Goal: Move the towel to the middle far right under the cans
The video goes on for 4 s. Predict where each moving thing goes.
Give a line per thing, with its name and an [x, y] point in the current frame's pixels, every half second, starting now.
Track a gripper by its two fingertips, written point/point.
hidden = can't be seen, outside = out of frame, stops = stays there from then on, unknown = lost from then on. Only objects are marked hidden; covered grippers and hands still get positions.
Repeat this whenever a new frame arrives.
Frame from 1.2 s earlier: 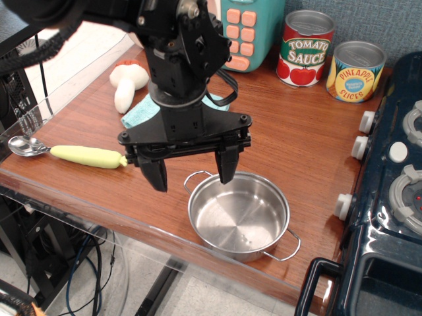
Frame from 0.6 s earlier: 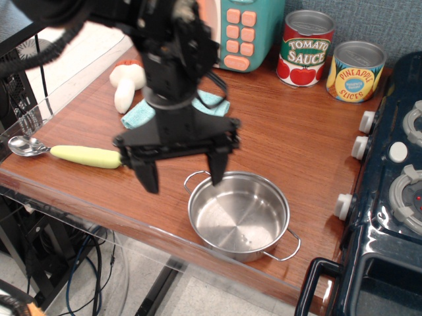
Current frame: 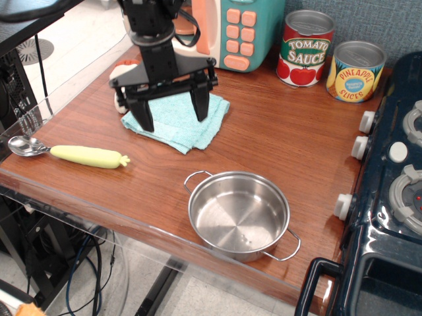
light blue towel: [177, 115] [177, 115] [177, 115] [185, 114] [212, 110] [265, 119] [306, 139] [312, 149] [309, 149]
black two-finger gripper: [149, 131]/[202, 120] [149, 110]/[194, 100] [153, 115]/[196, 107] [164, 116]/[205, 110] [193, 112]/[233, 107] [244, 117]/[286, 117] [283, 134]/[329, 139] [288, 141]/[336, 145] [283, 128]/[334, 130]

